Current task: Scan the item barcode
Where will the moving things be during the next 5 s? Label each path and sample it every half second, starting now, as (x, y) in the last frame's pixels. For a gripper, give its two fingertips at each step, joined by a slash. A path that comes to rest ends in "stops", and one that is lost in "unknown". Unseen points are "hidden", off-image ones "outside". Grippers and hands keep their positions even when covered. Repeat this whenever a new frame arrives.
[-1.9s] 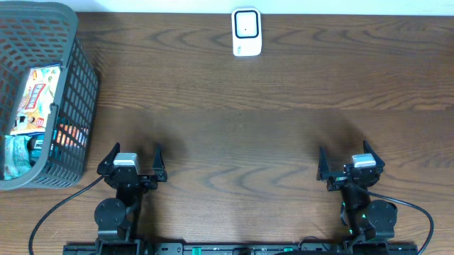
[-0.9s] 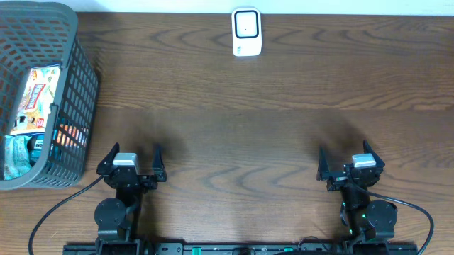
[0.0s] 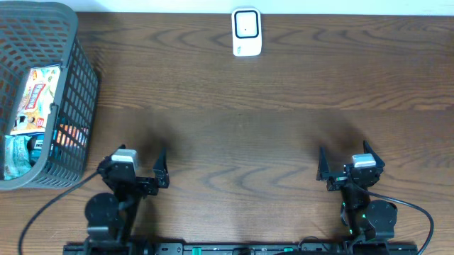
small orange tissue pack: (71, 135) (71, 135) (71, 135) (71, 135) (71, 135) (71, 135) (71, 137) (69, 138) (57, 56) (107, 62) (172, 93)
robot's left gripper: (124, 146)/(162, 149) (130, 122)/(169, 130) (87, 55)/(132, 46) outside/(5, 47) (13, 128)/(33, 92) (42, 145)/(63, 116) (61, 155)/(74, 135) (63, 144)/(66, 140) (7, 54)/(12, 46) (216, 92)/(222, 91) (213, 118)/(244, 114)

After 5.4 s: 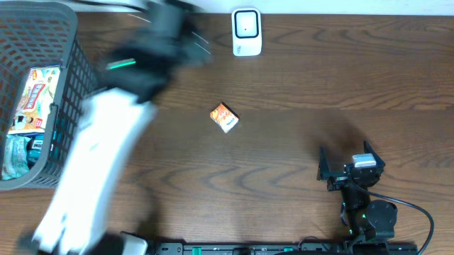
teal wipes packet: (16, 157) (16, 157) (16, 157) (14, 157) (11, 157) (11, 157) (11, 150) (12, 146) (11, 149) (10, 154) (10, 154)
robot's left gripper: (129, 41)/(172, 27) outside (9, 142)/(14, 108) (19, 161)/(25, 131) (14, 155)/(18, 138) (19, 152)/(20, 151) outside outside/(1, 106) (5, 161)/(13, 130) (11, 164)/(16, 134) (18, 155)/(19, 154)

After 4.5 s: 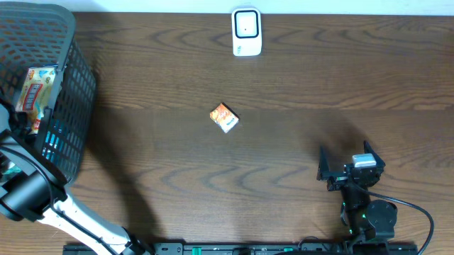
robot's left gripper: (11, 164)/(16, 134) (18, 155)/(19, 154) (16, 152)/(16, 151) (0, 118)/(1, 116) outside (6, 178)/(11, 147) (19, 163)/(20, 162) (15, 171)/(19, 155) outside outside/(26, 136) outside/(23, 149)

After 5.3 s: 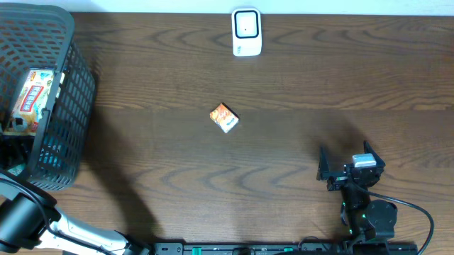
teal wipes packet: (12, 157) (16, 145) (59, 104) (111, 54) (194, 85) (250, 121) (250, 124) stops
robot's left gripper: outside/(28, 151) (18, 147)/(25, 145) outside (89, 29)/(97, 28) (216, 89)/(221, 90) (247, 119)/(266, 131) (235, 95)/(263, 114) (42, 27)/(97, 19) outside/(5, 88) outside/(36, 98) (21, 108)/(57, 107)

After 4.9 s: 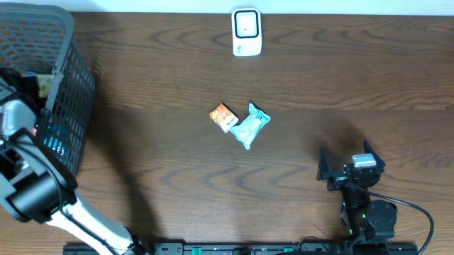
yellow snack bag: (32, 107) (23, 100) (11, 92) (39, 82) (167, 91) (192, 119) (196, 122) stops
robot's left gripper: (22, 114)/(58, 109) (33, 104)/(46, 104) (10, 83)/(13, 83) outside (194, 109)/(195, 109) (189, 120)/(212, 112) (165, 93)/(201, 84) (37, 40)/(93, 21) outside outside/(13, 110) (9, 137)/(47, 128)

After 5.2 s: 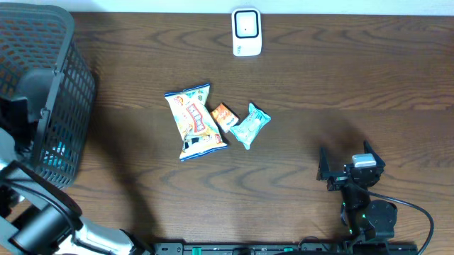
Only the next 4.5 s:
blue mouthwash bottle: (54, 145) (52, 147) (54, 147) (49, 143) (22, 113) (23, 75) (123, 94) (222, 113) (285, 127) (289, 127)
robot's left gripper: (22, 143)/(58, 136) (50, 143)/(79, 143) (53, 144)/(75, 143) (49, 141)/(72, 140) outside/(18, 93) outside/(28, 19) (214, 50)/(233, 63) (275, 101)/(289, 113) (278, 96)/(300, 116) (241, 44)/(277, 68)

